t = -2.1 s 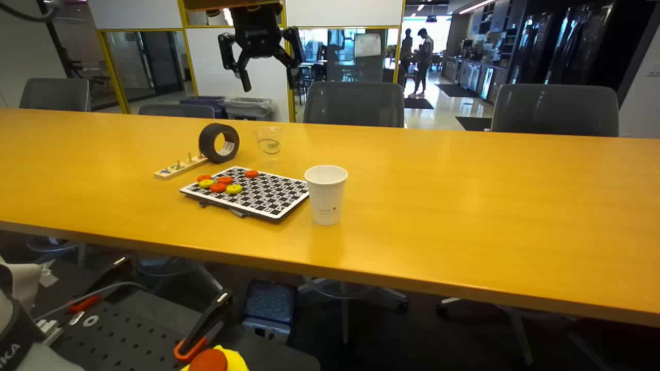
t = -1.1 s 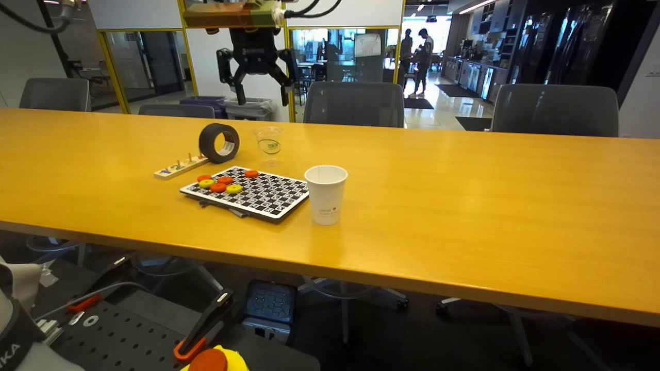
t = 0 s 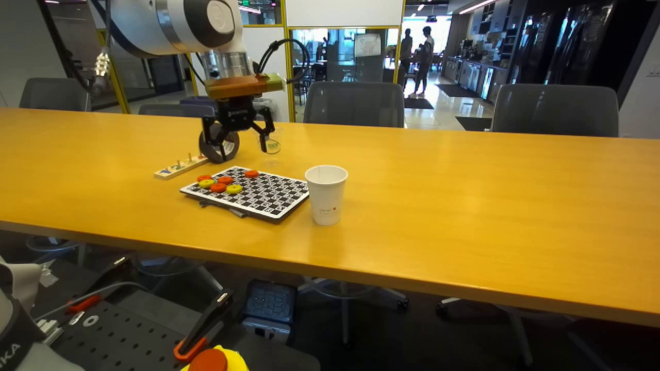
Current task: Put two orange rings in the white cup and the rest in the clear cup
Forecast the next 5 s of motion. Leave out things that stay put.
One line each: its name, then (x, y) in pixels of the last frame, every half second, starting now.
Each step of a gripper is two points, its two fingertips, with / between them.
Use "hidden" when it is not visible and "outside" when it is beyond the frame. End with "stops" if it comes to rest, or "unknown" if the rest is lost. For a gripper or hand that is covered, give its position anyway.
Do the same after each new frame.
yellow ring: (234, 189) (234, 189) (234, 189) (234, 189) (234, 189) (234, 189) (235, 189) (245, 182) (266, 162) (288, 150) (302, 157)
gripper: (263, 152)/(227, 160) (244, 163)/(215, 175) (238, 172)/(212, 185) (241, 178)/(216, 190) (242, 181)/(218, 192) (246, 183)/(222, 194) (245, 186)/(232, 193) (249, 186)/(239, 191) (274, 160)/(262, 164) (298, 149)/(283, 153) (314, 158)/(297, 161)

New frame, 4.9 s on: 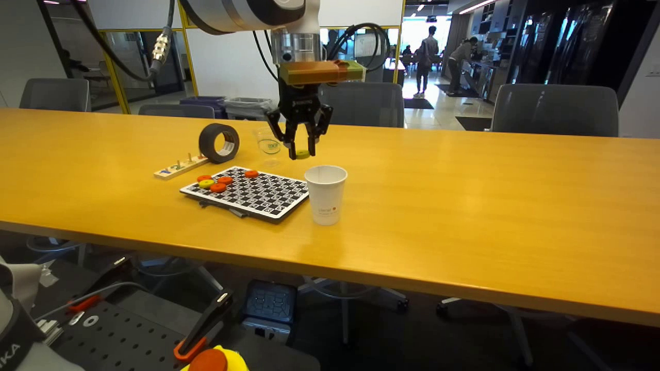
yellow ring: (302, 155) (303, 162) (309, 162) (314, 163) (317, 165) hidden hidden hidden hidden hidden hidden
gripper: (311, 155)/(294, 159) (313, 164)/(295, 167) (318, 167)/(299, 169) (324, 164)/(305, 166) (329, 169)/(311, 171) (343, 168)/(312, 171) (339, 157)/(300, 162) (297, 143)/(262, 149) (267, 150)/(232, 155) (251, 167)/(216, 172) (237, 178)/(201, 184)

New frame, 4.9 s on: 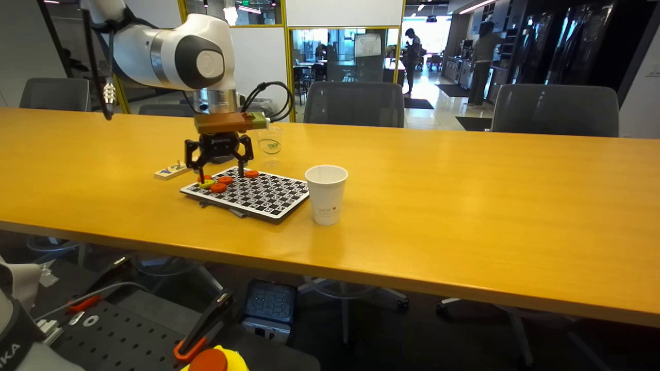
orange ring: (218, 188) (218, 188) (218, 188) (218, 188) (222, 187) (226, 182) (243, 141) (253, 135) (263, 128) (267, 135) (267, 150)
gripper: (240, 176)/(204, 182) (234, 181)/(198, 187) (234, 184)/(197, 189) (236, 184)/(200, 189) (231, 186)/(213, 189) (234, 181)/(218, 183) (251, 141)/(236, 144) (264, 122)/(250, 125) (271, 124)/(259, 127) (277, 127)/(264, 129) (284, 122)/(258, 126)

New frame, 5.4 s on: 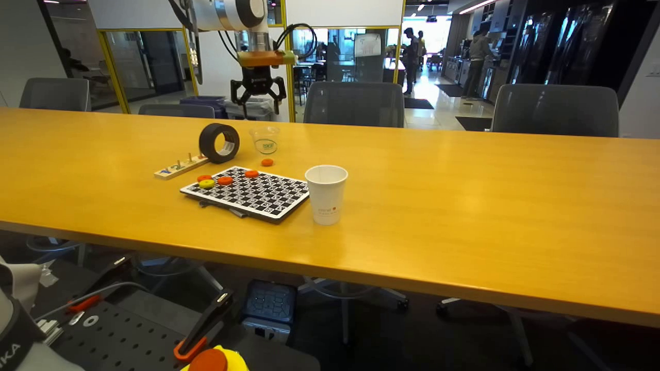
orange ring: (252, 174) (252, 174) (252, 174) (252, 174) (252, 174) (252, 174) (254, 174) (257, 169) (259, 145) (256, 124) (261, 117)
gripper: (276, 114)/(248, 118) (256, 129)/(224, 129) (255, 150)/(227, 146) (262, 169)/(239, 162) (264, 178)/(242, 171) (265, 178)/(243, 170) (262, 177)/(250, 173) (264, 172)/(254, 170) (269, 146)/(259, 145) (264, 125)/(254, 124) (270, 119)/(259, 118)

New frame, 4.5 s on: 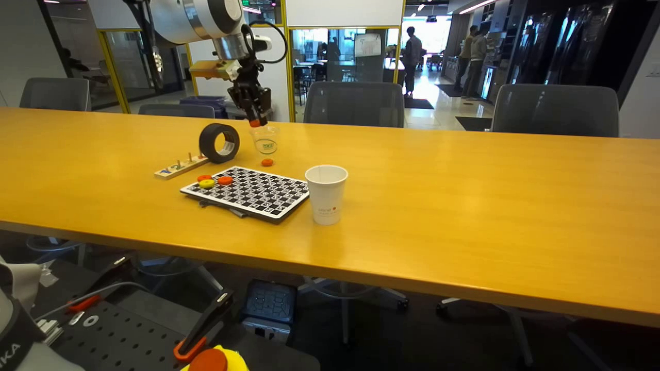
orange ring: (256, 123) (261, 118) (264, 125) (268, 151) (270, 159) stops
gripper: (264, 125)/(254, 123) (270, 119)/(260, 118) (272, 127)/(261, 125) (273, 129)/(258, 127) (271, 120)/(247, 117) (245, 135)/(218, 132) (230, 161)/(206, 155) (222, 175)/(206, 163) (223, 185)/(212, 172) (229, 183)/(218, 171) (231, 184)/(220, 173)

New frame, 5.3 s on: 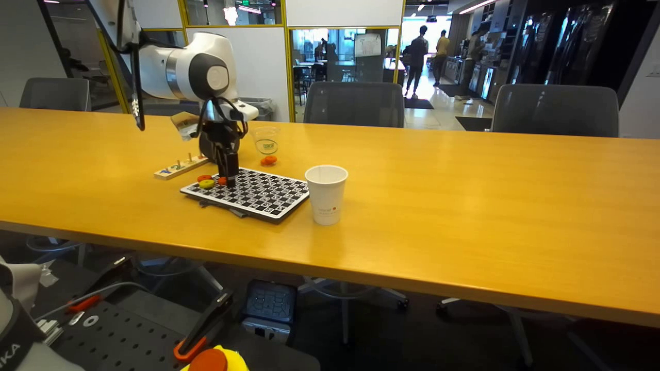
orange ring: (225, 180) (226, 180) (243, 160) (254, 135) (260, 129) (262, 141) (264, 153) stops
gripper: (231, 187)/(223, 177) (232, 184)/(228, 178) (248, 169)/(242, 165) (264, 133)/(258, 129) (269, 124)/(262, 121) (272, 130)/(264, 127) (277, 128)/(261, 123) (267, 130)/(247, 125) (238, 148)/(210, 146) (231, 170)/(196, 173) (231, 174)/(196, 181)

